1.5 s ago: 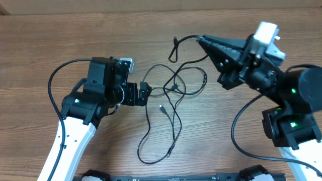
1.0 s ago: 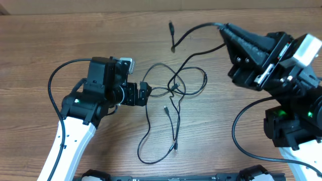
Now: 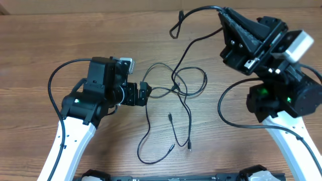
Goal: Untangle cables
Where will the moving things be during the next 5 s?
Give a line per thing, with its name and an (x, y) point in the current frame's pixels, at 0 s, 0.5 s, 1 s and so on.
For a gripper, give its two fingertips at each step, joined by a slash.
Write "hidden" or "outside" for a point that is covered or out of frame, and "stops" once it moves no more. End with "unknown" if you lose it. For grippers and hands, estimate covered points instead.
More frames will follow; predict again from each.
thick black cable: (191, 62) (188, 60) (186, 59) (184, 58) (184, 57) (184, 56) (184, 56) (180, 56) (165, 53) (138, 50) (109, 60)
thin black cable: (170, 98) (169, 98) (169, 98) (169, 98) (171, 98) (172, 98) (172, 98) (169, 98) (162, 96) (156, 94) (149, 89)
robot's left gripper: (126, 87)/(150, 89) (126, 87)/(150, 89) (126, 87)/(150, 89) (126, 87)/(150, 89) (126, 80)/(150, 84) (157, 72)/(171, 91) (174, 72)/(181, 80) (169, 78)/(169, 78) (139, 81)/(139, 81) (94, 74)/(94, 74) (70, 67)/(70, 67)
robot's right gripper: (226, 11)/(226, 11) (216, 6)/(216, 6) (229, 10)/(229, 10) outside outside outside outside outside outside outside outside

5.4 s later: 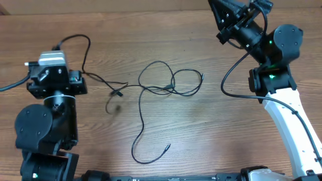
thick black cable: (86, 68) (104, 61) (140, 55) (137, 50) (141, 47) (141, 43) (138, 40) (137, 39) (135, 38) (135, 37) (138, 35)
thin black cable: (143, 84) (143, 86) (144, 96) stops
robot's left gripper: (57, 47)/(57, 47) (98, 42)/(98, 42) (118, 27)/(119, 27) (109, 14)/(109, 14) (118, 12)/(118, 12) (114, 4)/(114, 4) (110, 3)/(110, 3) (107, 4)/(107, 4) (102, 3)/(102, 3) (101, 3)/(101, 3) (97, 9)/(97, 9)
robot's right gripper: (211, 1)/(211, 1) (202, 22)/(202, 22) (200, 29)/(200, 29) (200, 31)/(200, 31) (196, 39)/(196, 39) (183, 69)/(190, 54) (169, 81)/(176, 66) (163, 86)/(168, 72) (162, 86)/(168, 74) (163, 83)/(166, 78) (168, 74)/(168, 74)

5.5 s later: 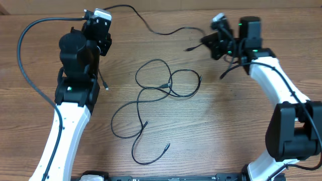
thick black cable: (141, 33) (179, 28) (215, 23) (220, 24) (224, 30) (225, 33) stops
robot's left gripper: (94, 19)/(95, 20) (133, 23)/(134, 25) (148, 38)/(153, 45) (152, 38)/(164, 58) (159, 47)/(170, 67) (165, 52)/(175, 72) stops
robot's right gripper: (206, 39)/(206, 39) (256, 22)/(256, 22) (287, 18)/(287, 18) (288, 27)/(288, 27) (298, 34)/(298, 34) (302, 32)/(302, 32) (286, 57)/(310, 46) (272, 70)/(295, 65) (259, 65)/(277, 64) (255, 60)/(274, 59) (262, 51)/(283, 50)

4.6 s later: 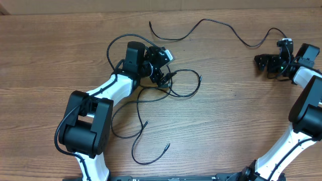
robot's left gripper: (164, 54)/(175, 73) (164, 54)/(175, 73) (164, 54)/(175, 73) (164, 54)/(175, 73) (164, 54)/(175, 73) (164, 54)/(175, 73) (164, 54)/(175, 73) (164, 54)/(175, 73) (139, 51)/(156, 60) (118, 56)/(136, 60) (116, 59)/(134, 62)
robot's right gripper: (256, 59)/(275, 58) (263, 49)/(285, 48) (264, 46)/(285, 44) (267, 44)/(289, 43) (283, 32)/(309, 33) (243, 50)/(268, 48) (215, 72)/(236, 69) (209, 79)/(230, 75) (205, 81)/(225, 79) (191, 85)/(210, 79) (171, 89)/(187, 78)

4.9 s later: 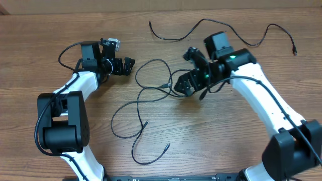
black cable with silver plugs: (161, 108) (161, 108) (161, 108) (161, 108) (161, 108) (161, 109) (161, 109) (161, 109) (161, 109) (163, 106) (170, 103)
thin black cable: (143, 97) (143, 97) (143, 97) (143, 97) (143, 97) (144, 95) (146, 94) (150, 91) (158, 88) (167, 78) (179, 70)
robot's right gripper: (175, 89)/(192, 79) (159, 92)/(169, 78) (155, 93)/(161, 75) (155, 93)/(160, 78) (157, 92)/(159, 84) (158, 88)/(158, 88) (157, 83)/(157, 83) (165, 71)/(165, 71) (196, 66)/(196, 66) (211, 48)/(211, 48) (232, 14)/(232, 14)

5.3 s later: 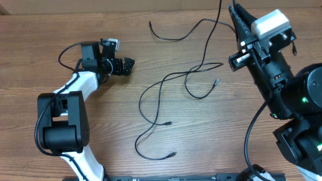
black cable with silver plugs: (175, 102) (174, 102) (176, 103) (176, 103) (176, 103) (176, 103) (175, 101) (168, 92) (162, 83) (157, 75) (159, 70)
thin black cable: (187, 65) (187, 64) (188, 66) (188, 66) (188, 66) (188, 66) (188, 64) (185, 54) (182, 44) (180, 36) (182, 37)
robot's left gripper: (116, 59)/(134, 62) (116, 59)/(134, 62) (116, 59)/(134, 62) (116, 59)/(134, 62) (115, 58)/(134, 61) (139, 77)/(154, 83) (144, 80)/(158, 94) (145, 83)/(152, 90) (144, 86)/(144, 86) (115, 28)/(116, 28) (129, 46)/(129, 46)
robot's right gripper: (234, 9)/(234, 9) (226, 17)/(227, 17) (219, 32)/(219, 32) stops

